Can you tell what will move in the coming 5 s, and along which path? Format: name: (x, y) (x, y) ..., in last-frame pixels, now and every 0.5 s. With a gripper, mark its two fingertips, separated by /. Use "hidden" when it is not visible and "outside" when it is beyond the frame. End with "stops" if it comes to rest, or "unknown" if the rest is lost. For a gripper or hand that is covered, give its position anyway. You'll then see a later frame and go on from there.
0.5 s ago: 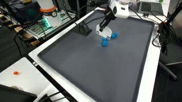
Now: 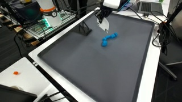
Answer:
white dough scraper: (103, 25) (99, 23) (95, 21) (91, 22) (89, 25) (87, 27) (87, 28) stops
gripper: (100, 23)/(100, 23) (98, 19)/(98, 19) (94, 18)/(95, 18) (92, 20)/(92, 20) (89, 23)/(90, 23) (89, 24)/(89, 24) (89, 25)/(89, 25) stops

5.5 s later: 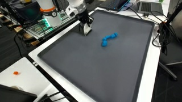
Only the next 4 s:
gripper: (89, 26)/(89, 26) (90, 26)/(90, 26) (89, 26)/(90, 26) (86, 26)/(92, 27) (84, 25)/(93, 26) (83, 24)/(93, 25) (82, 18)/(94, 18) (87, 10)/(100, 7) (97, 6)/(109, 0)

